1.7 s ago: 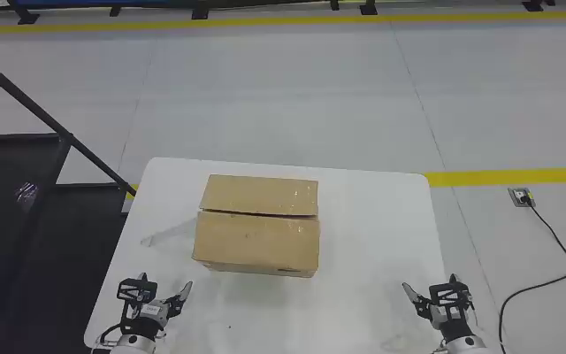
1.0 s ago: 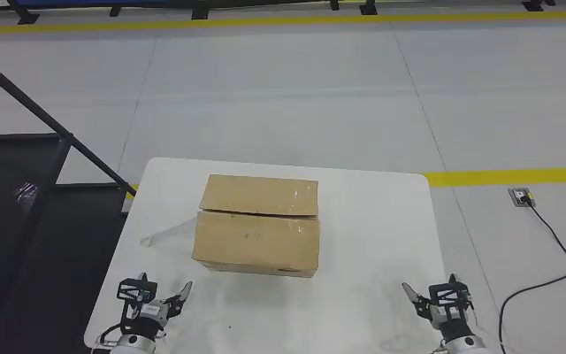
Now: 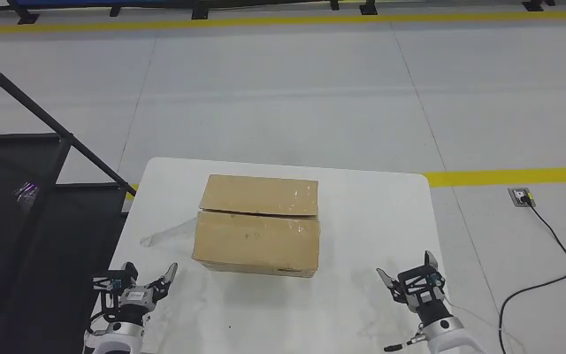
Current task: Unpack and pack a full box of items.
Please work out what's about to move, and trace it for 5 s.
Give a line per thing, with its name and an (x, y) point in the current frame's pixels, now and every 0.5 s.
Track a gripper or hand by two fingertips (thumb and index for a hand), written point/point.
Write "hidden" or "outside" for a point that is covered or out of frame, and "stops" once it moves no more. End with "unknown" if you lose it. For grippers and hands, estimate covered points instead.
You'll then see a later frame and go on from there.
cardboard box: (257, 226) (257, 226) (257, 226) (257, 226) (257, 226) (257, 226) (255, 234) (253, 246) stops
human hand: outside outside outside outside outside outside outside (538, 189)/(530, 189) (514, 204)/(503, 200) (524, 189)/(516, 187) (547, 176)/(542, 176)
robot's left gripper: (126, 265)/(179, 265) (134, 250)/(184, 247) (144, 243)/(194, 242) (152, 242)/(201, 244) (144, 244)/(192, 244) (131, 247)/(179, 242) (131, 245)/(178, 244) (138, 252)/(183, 270) (154, 261)/(196, 290) (154, 259)/(195, 287) (158, 259)/(199, 291)
robot's right gripper: (374, 272)/(429, 253) (355, 258)/(408, 239) (340, 256)/(384, 232) (326, 250)/(353, 223) (311, 247)/(327, 219) (316, 255)/(317, 221) (315, 327)/(313, 261) outside/(301, 297) (286, 341)/(298, 274) (286, 296)/(295, 249) (283, 259)/(289, 239)

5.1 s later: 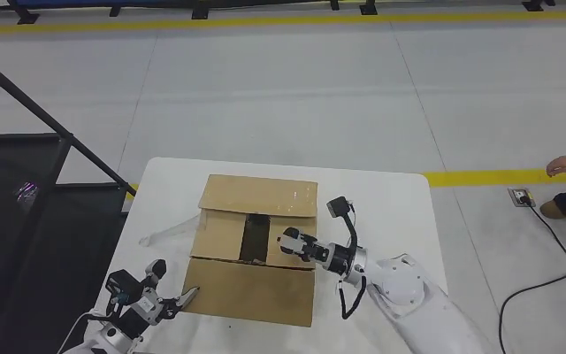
cardboard box: (253, 246) (253, 246) (253, 246) (254, 242) (255, 234) stops
robot's left gripper: (158, 259)/(199, 291) (159, 261)/(199, 293) (160, 260)/(200, 291) (161, 261)/(201, 293) (162, 263)/(201, 294) (161, 265)/(200, 295) (167, 269)/(205, 299) (153, 268)/(194, 298) (127, 268)/(174, 292) (138, 270)/(182, 297) (151, 260)/(198, 289)
robot's right gripper: (280, 240)/(283, 237) (283, 224)/(281, 232) (272, 224)/(277, 244) (287, 190)/(291, 214) (293, 156)/(305, 179) (288, 135)/(303, 158) (277, 142)/(298, 164) (261, 140)/(276, 159) (232, 185)/(256, 202) (228, 182)/(246, 206) (226, 174)/(234, 199)

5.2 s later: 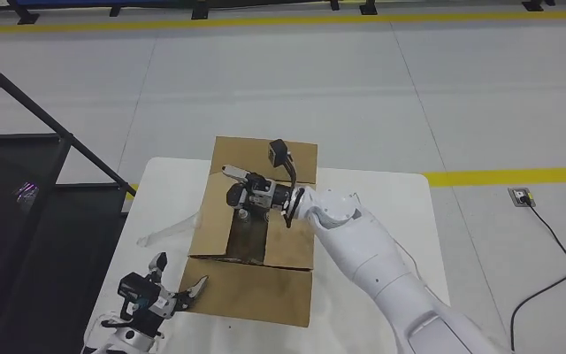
robot's left gripper: (158, 252)/(209, 280) (155, 241)/(210, 262) (111, 246)/(170, 251) (132, 240)/(188, 244) (146, 237)/(199, 244) (151, 239)/(203, 249) (140, 243)/(195, 252) (142, 252)/(199, 268) (156, 243)/(213, 261) (120, 243)/(183, 248) (118, 252)/(180, 254)
robot's right gripper: (225, 167)/(230, 194) (224, 168)/(238, 190) (235, 175)/(251, 194) (235, 184)/(252, 203) (239, 187)/(255, 206) (240, 183)/(257, 206) (232, 187)/(250, 208) (220, 178)/(233, 198) (192, 185)/(209, 203) (190, 193)/(207, 205) (215, 203)/(227, 205)

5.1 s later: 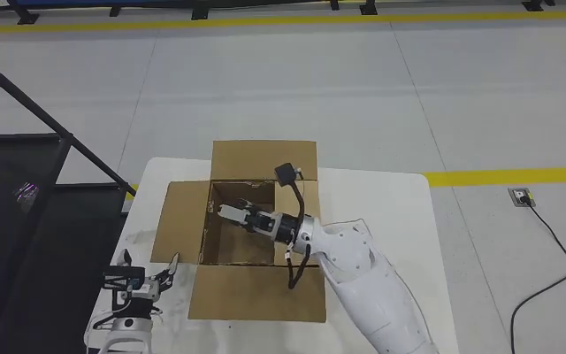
robot's left gripper: (120, 252)/(181, 255) (123, 253)/(183, 257) (112, 253)/(175, 255) (107, 249)/(173, 260) (181, 232)/(234, 258) (234, 226)/(274, 249) (239, 229)/(277, 239) (266, 235)/(298, 242) (275, 229)/(302, 236) (286, 222)/(314, 233) (298, 212)/(325, 219)
robot's right gripper: (221, 209)/(231, 209) (235, 227)/(240, 218) (233, 242)/(234, 225) (242, 293)/(240, 240) (307, 299)/(305, 244) (352, 292)/(347, 245) (350, 287)/(346, 242) (359, 285)/(356, 243) (356, 286)/(353, 245) (356, 287)/(353, 246) (345, 258)/(355, 244)

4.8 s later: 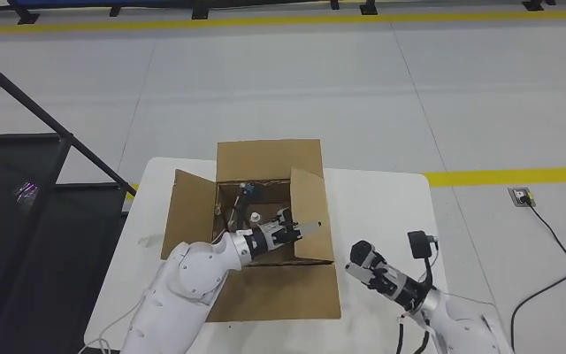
robot's left gripper: (293, 215)/(320, 224) (302, 209)/(330, 216) (310, 212)/(340, 223) (330, 222)/(364, 233) (337, 226)/(370, 235) (324, 205)/(350, 212) (219, 179)/(226, 184) (147, 199)/(139, 203) (150, 199)/(144, 199) (143, 199)/(133, 192) (143, 199)/(133, 192)
robot's right gripper: (347, 269)/(354, 246) (327, 262)/(334, 248) (341, 262)/(342, 245) (410, 283)/(407, 253) (419, 285)/(416, 253) (372, 280)/(395, 233) (290, 268)/(321, 215) (246, 251)/(276, 205) (249, 251)/(280, 209) (260, 237)/(292, 204) (267, 227)/(279, 216)

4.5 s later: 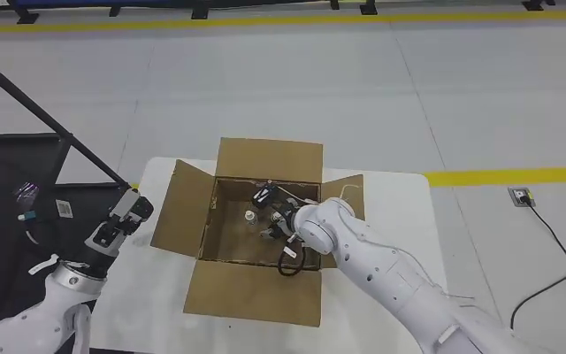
dark can with silver top: (278, 221) hidden hidden hidden (396, 230) (393, 236) (393, 236) hidden (393, 236) stops
robot's left gripper: (143, 199)/(133, 192) (143, 199)/(133, 192) (143, 199)/(133, 192) (143, 199)/(133, 192) (143, 199)/(133, 192) (143, 199)/(133, 192) (143, 199)/(133, 192) (132, 207)/(123, 194) (125, 209)/(114, 195) stops
robot's right gripper: (260, 237)/(292, 204) (267, 227)/(279, 216) (274, 214)/(285, 205) (377, 214)/(394, 212) (390, 227)/(403, 227) (387, 232)/(400, 233) (377, 224)/(428, 228) (317, 205)/(374, 178) (244, 235)/(277, 196) (235, 234)/(264, 207) (240, 216)/(248, 209)

